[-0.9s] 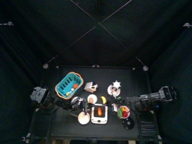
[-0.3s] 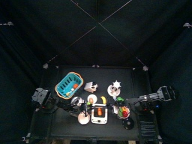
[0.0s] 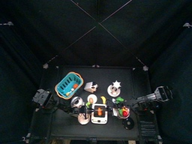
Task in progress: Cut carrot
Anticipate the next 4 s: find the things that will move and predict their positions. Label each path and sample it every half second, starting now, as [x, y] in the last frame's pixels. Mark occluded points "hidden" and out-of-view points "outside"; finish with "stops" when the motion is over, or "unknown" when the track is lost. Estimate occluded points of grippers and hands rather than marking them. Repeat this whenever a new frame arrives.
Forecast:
orange carrot tip half: [99, 110] [99, 110] [99, 110] [99, 109] [100, 109] [100, 109] [99, 100] [105, 90] [105, 93]
orange carrot thick half: [100, 113] [100, 113] [100, 113] [100, 113] [100, 113] [100, 113] [98, 116] [100, 129] [114, 133]

